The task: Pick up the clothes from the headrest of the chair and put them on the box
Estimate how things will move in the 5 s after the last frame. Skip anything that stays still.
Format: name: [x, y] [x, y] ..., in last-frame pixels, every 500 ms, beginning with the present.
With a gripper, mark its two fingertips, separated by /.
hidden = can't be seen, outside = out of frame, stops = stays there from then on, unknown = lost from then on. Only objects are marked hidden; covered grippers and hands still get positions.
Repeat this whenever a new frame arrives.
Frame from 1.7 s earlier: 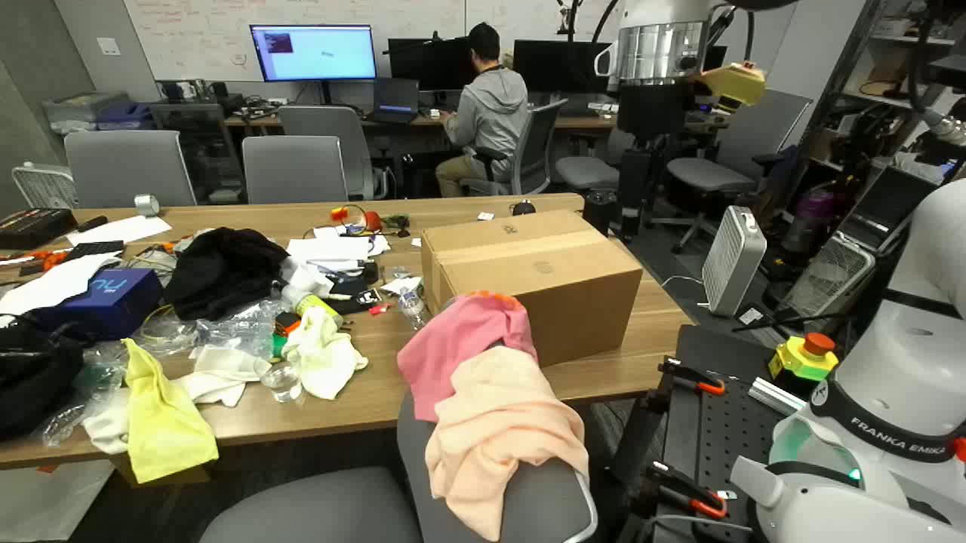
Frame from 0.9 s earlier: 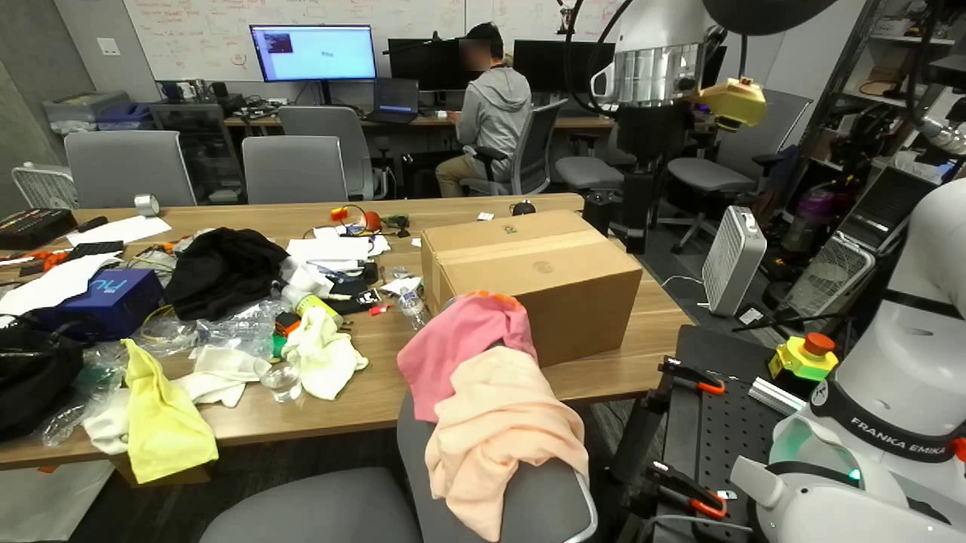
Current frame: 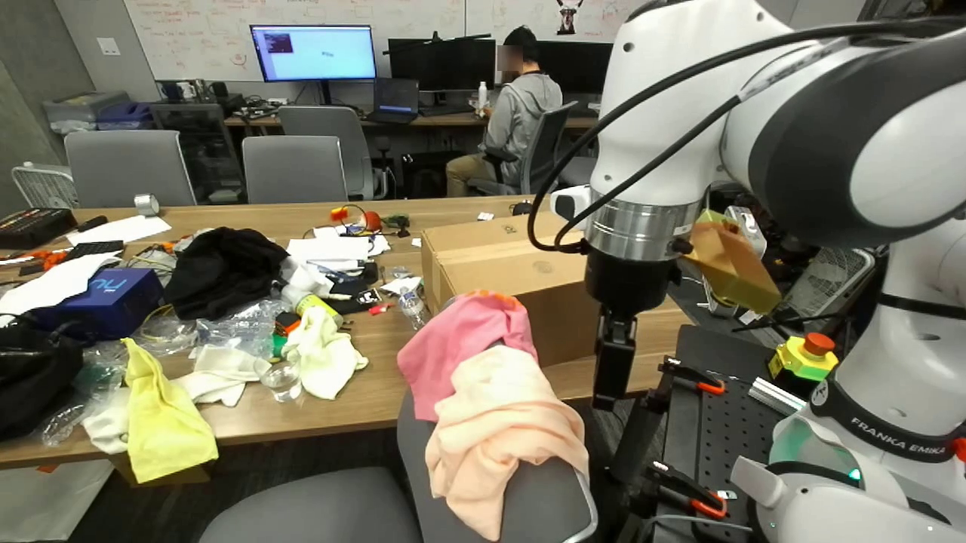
peach cloth: [501, 433] [501, 433] [501, 433] [501, 433] [501, 433] [500, 433] [498, 433] [509, 440] [528, 350] [515, 280] [505, 214]
gripper: [605, 349]/[602, 403] [569, 380]/[552, 436] [575, 409]/[561, 474] [565, 408]/[550, 474] [555, 389]/[538, 451] [551, 398]/[540, 440] [542, 409]/[539, 418] [550, 405]/[548, 414] [547, 269]/[544, 277] [528, 155]/[524, 160] [521, 129]/[516, 133]

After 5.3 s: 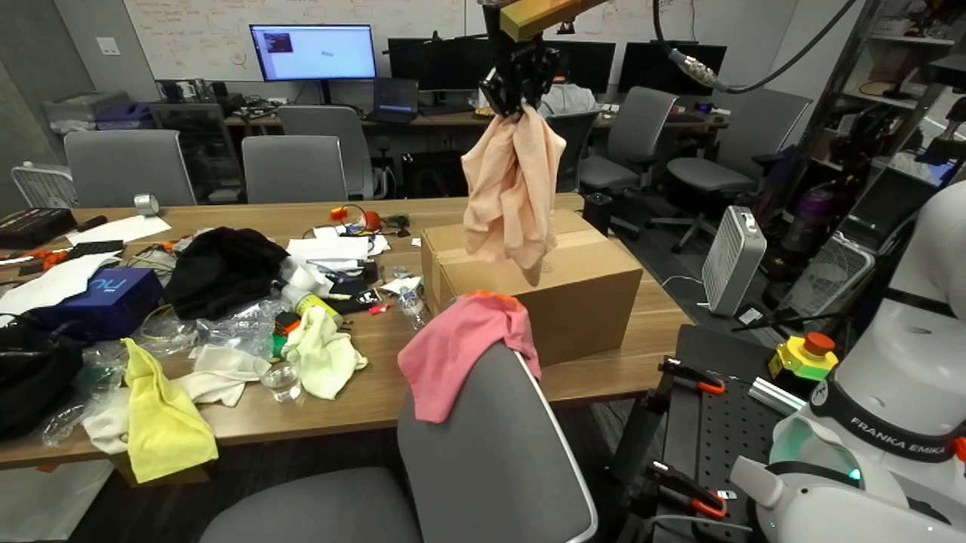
peach cloth: [512, 189] [553, 164] [558, 155] [540, 166] [533, 218] [533, 243] stops
gripper: [534, 123]/[528, 126] [573, 101]/[566, 103] [573, 94]/[567, 96] [557, 85]/[549, 86] [570, 80]/[538, 89] [556, 143]/[516, 168] [551, 227]/[520, 270] [542, 284]/[521, 337] [515, 296]/[486, 340] [509, 292]/[476, 328] [512, 304]/[478, 340]

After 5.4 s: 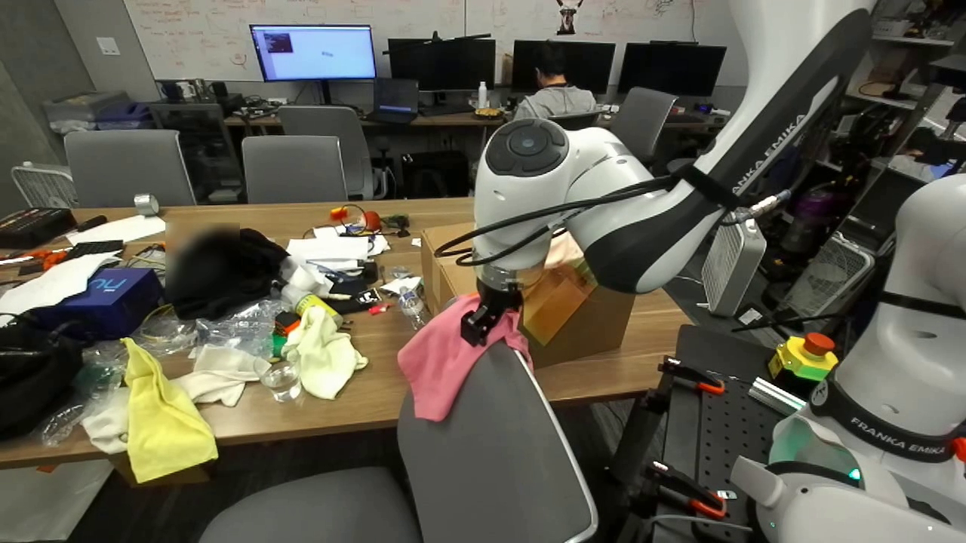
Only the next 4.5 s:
pink cloth: [462, 347] [464, 350] [468, 350] [451, 283] [457, 201] [504, 156] [524, 141] [518, 238] stops
gripper: [511, 307]/[480, 340] [497, 318]/[485, 330] [488, 316]/[485, 319] [460, 237]/[456, 239] [479, 155]/[475, 157] [520, 116]/[517, 118] [539, 84]/[535, 84] [551, 88]/[525, 94] [557, 126]/[514, 144] [571, 155]/[533, 178]

